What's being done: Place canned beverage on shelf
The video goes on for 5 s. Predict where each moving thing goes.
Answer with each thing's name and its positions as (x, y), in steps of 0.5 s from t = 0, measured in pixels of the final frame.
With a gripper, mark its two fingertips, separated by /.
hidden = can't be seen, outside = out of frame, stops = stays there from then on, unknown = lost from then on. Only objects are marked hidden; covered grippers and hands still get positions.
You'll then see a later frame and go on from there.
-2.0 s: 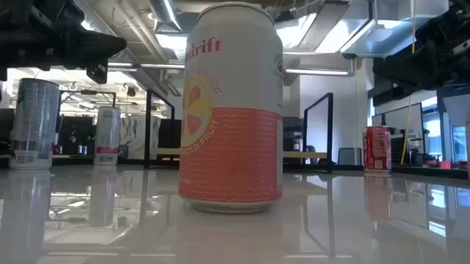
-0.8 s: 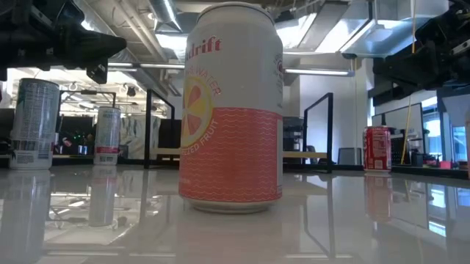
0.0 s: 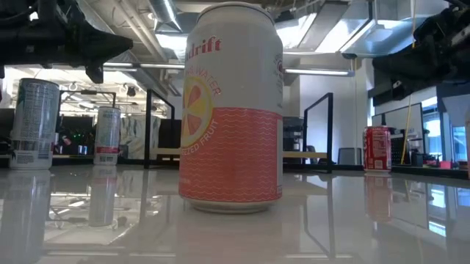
robot's left gripper: (133, 43)/(133, 43) (143, 9)/(142, 7) (197, 34)/(201, 21) (232, 40)/(235, 26) (238, 34)/(244, 16) (240, 26)/(245, 2) (249, 74)/(256, 54) (247, 95)/(252, 78) (245, 101)/(247, 86) (249, 111)/(252, 100) (247, 106)/(250, 99)
robot's right gripper: (374, 61)/(373, 61) (372, 38)/(372, 38) (373, 28)/(373, 28) (379, 12)/(379, 12) (382, 5)/(382, 6) (382, 6)/(382, 6) stops

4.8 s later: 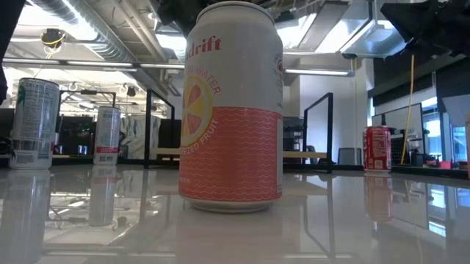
robot's left gripper: (249, 109)/(251, 102) (243, 94)/(246, 87) (212, 65)/(218, 58) (192, 71)/(202, 67) (188, 102)/(198, 99) (187, 111)/(198, 110) (186, 111)/(198, 110) (193, 91)/(205, 89) (220, 56)/(229, 49) (245, 56)/(251, 43) (250, 82)/(254, 70)
robot's right gripper: (380, 9)/(380, 9) (380, 9)/(380, 9) (378, 13)/(378, 13) (378, 14)/(378, 14) (376, 18)/(376, 18) (376, 18)/(376, 18) (376, 18)/(376, 19) (370, 33)/(370, 34) (369, 37)/(369, 37) (373, 29)/(373, 29) (374, 29)/(374, 29)

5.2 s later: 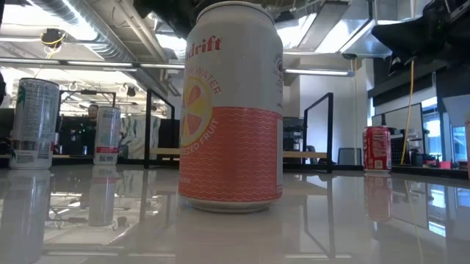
robot's left gripper: (251, 81)/(255, 69) (252, 72)/(254, 58) (250, 48)/(253, 28) (247, 43)/(252, 21) (255, 33)/(261, 9) (259, 26)/(266, 0) (259, 27)/(266, 1) (259, 27)/(266, 2) (259, 28)/(267, 3) (254, 35)/(262, 12) (248, 43)/(254, 23)
robot's right gripper: (372, 32)/(372, 32) (380, 19)/(379, 19) outside outside outside outside outside outside outside outside (364, 73)/(349, 79)

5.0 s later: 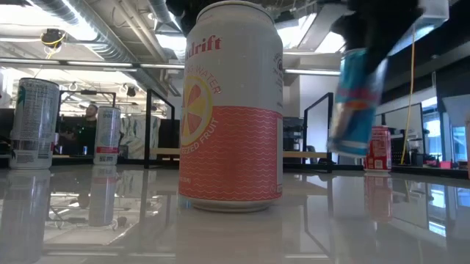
blue and silver Red Bull can: (357, 103) (326, 124) (319, 131) (322, 133) (322, 133) (322, 133) (322, 133) (322, 133) (322, 133) hidden hidden
robot's left gripper: (248, 43)/(254, 23) (236, 69)/(241, 54) (239, 69)/(245, 52) (276, 78)/(287, 58) (285, 72)/(291, 56) (284, 72)/(293, 53) (311, 71)/(321, 48) (325, 100)/(336, 81) (325, 103)/(336, 90) (310, 89)/(319, 79) (242, 56)/(252, 52)
robot's right gripper: (364, 73)/(349, 79) (330, 101)/(318, 106) (338, 75)/(321, 84) outside/(410, 5) outside (389, 1)/(381, 7) (375, 65)/(376, 65) (377, 75)/(377, 74) stops

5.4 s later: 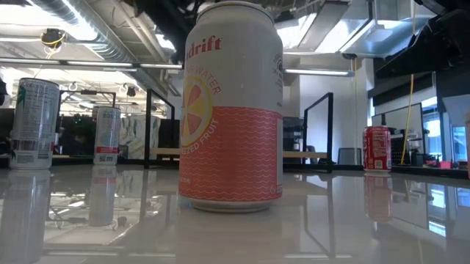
blue and silver Red Bull can: hidden (190, 108) (185, 122) (185, 122) (186, 121) (186, 121) (185, 121) (182, 122) stops
robot's left gripper: (213, 80)/(223, 80) (198, 90)/(207, 90) (189, 102)/(199, 101) (189, 101)/(200, 101) (187, 100)/(199, 100) (197, 71)/(208, 69) (204, 88)/(215, 95) (202, 100)/(211, 113) (206, 100)/(216, 112) (245, 42)/(246, 20) (251, 20)/outside
robot's right gripper: (377, 74)/(376, 74) (377, 75)/(377, 75) (373, 69)/(375, 70) (373, 69)/(375, 69) (373, 69)/(375, 69) (374, 70)/(375, 71) (373, 69)/(375, 69) stops

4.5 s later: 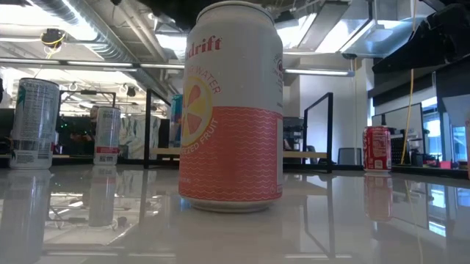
white and pink Spindrift can: (231, 107) (231, 107) (231, 107) (231, 107) (231, 107) (231, 107) (231, 107) (234, 107) (267, 53) (254, 82) (240, 105)
robot's left gripper: (245, 42)/(246, 20) (251, 20)/outside (260, 8)/outside outside (237, 22)/outside (241, 34)/outside (248, 80)/(255, 31) (249, 80)/(255, 38) (268, 31)/outside (261, 53)/(284, 47) (235, 90)/(254, 89)
robot's right gripper: (374, 69)/(375, 70) (372, 66)/(374, 66) (368, 57)/(370, 60) (365, 8)/(358, 31) (365, 21)/(352, 41) stops

